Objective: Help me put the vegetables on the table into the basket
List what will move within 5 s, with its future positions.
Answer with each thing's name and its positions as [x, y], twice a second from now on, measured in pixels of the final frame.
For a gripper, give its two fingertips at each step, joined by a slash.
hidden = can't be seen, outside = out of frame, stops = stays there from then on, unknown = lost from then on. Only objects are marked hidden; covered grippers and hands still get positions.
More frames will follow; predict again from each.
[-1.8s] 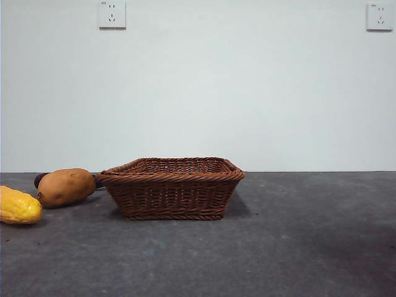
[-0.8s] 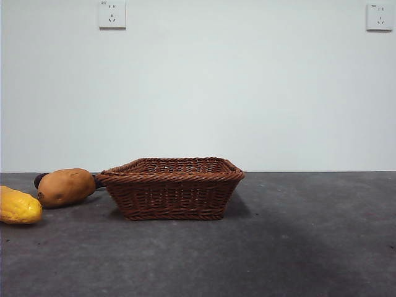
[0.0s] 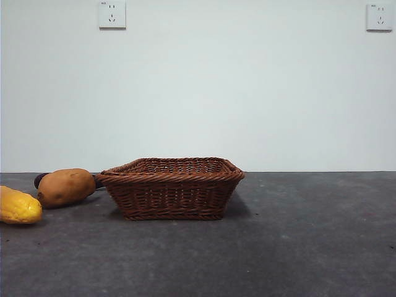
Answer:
brown wicker basket: [171, 188] [171, 188] [171, 188] [171, 188] [171, 188] [171, 188] [171, 188] [171, 188] [180, 189] [192, 179] [203, 148]
right gripper: outside outside outside outside [306, 12]/[353, 49] [242, 73]/[287, 100] [218, 127]/[263, 149] [209, 164]/[246, 179] [213, 172]/[229, 179] [217, 157]/[222, 158] [225, 120]/[231, 122]

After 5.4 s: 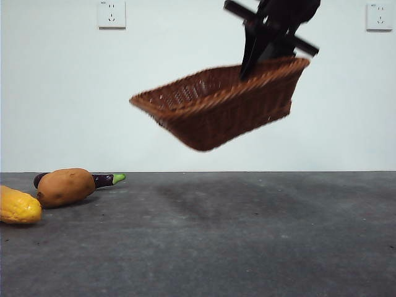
brown wicker basket: [222, 103] [238, 66] [240, 67] [239, 66] [239, 66] [239, 67] [196, 110] [162, 117] [158, 116] [198, 113] [224, 57]
yellow corn cob: [14, 205] [14, 205] [14, 205] [15, 204] [17, 177] [19, 138] hidden hidden hidden hidden hidden
left gripper: outside outside [25, 156]/[0, 155] [33, 200]/[0, 197] [34, 183]/[0, 178] [30, 145]/[0, 136] outside outside [155, 121]/[114, 125] [79, 32]/[35, 47] [63, 151]/[19, 148]
right gripper: [241, 80]/[247, 81] [256, 43]/[261, 45] [256, 45]/[262, 47] [255, 44]/[260, 45] [254, 44]/[260, 46] [255, 47]/[260, 48] [218, 85]/[224, 87] [190, 89]/[196, 90] [187, 87]/[193, 88] [221, 87]/[227, 88] [246, 34]/[253, 36]

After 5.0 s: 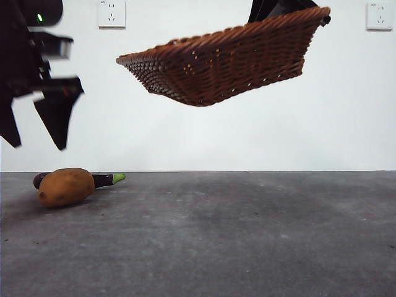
brown wicker basket: [224, 57] [229, 51] [229, 52] [235, 69] [205, 90] [168, 111] [166, 103] [216, 79] [249, 35] [259, 7] [261, 1]
brown potato: [66, 187] [66, 187] [68, 188] [57, 69] [86, 73] [124, 109] [120, 95] [168, 86] hidden hidden hidden
left gripper: [62, 150]/[17, 147] [90, 172]/[50, 169] [88, 187]/[54, 181] [77, 65]/[41, 66] [108, 71]/[75, 73] [147, 112]/[119, 114] [147, 91]/[113, 96] [115, 14]/[83, 23] [93, 80]/[73, 81] [80, 168]/[74, 163] [77, 192]/[70, 182]
right gripper: [246, 35]/[252, 36] [249, 28]/[256, 29] [248, 28]/[255, 30] [252, 48]/[258, 49] [226, 65]/[232, 66] [192, 80]/[199, 81] [193, 76]/[200, 77] [241, 57]/[247, 58] outside outside outside

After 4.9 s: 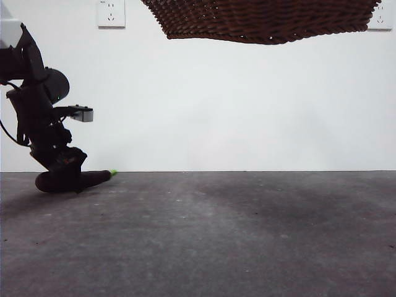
brown wicker basket: [261, 1] [262, 3] [273, 35] [254, 65] [238, 59] [237, 59] [242, 59] [287, 85] [330, 136] [338, 181] [337, 192]
brown potato: hidden hidden [256, 25] hidden hidden hidden hidden hidden hidden [317, 165] [317, 175]
purple eggplant: [75, 181] [76, 176] [81, 56] hidden hidden [155, 41] hidden hidden hidden [317, 160] [317, 171]
left gripper: [78, 192]/[70, 183] [73, 186]/[68, 177] [84, 59]/[69, 54] outside [158, 55]/[146, 54] [153, 51]/[141, 46] [155, 46]/[136, 46] outside outside outside outside
right gripper: outside outside outside [278, 46]/[285, 48] outside [269, 43]/[277, 45] outside [313, 70]/[319, 71] [354, 116]/[360, 117] [365, 159]/[370, 161] [365, 174]/[371, 176]

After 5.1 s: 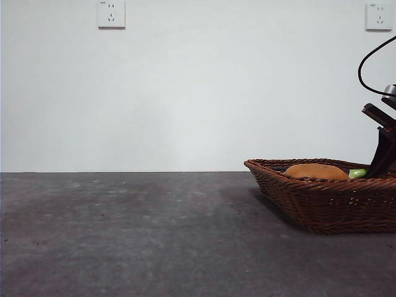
right gripper: [365, 179]/[371, 181] [354, 170]/[395, 187] [375, 82]/[395, 102] outside outside outside outside outside outside outside outside

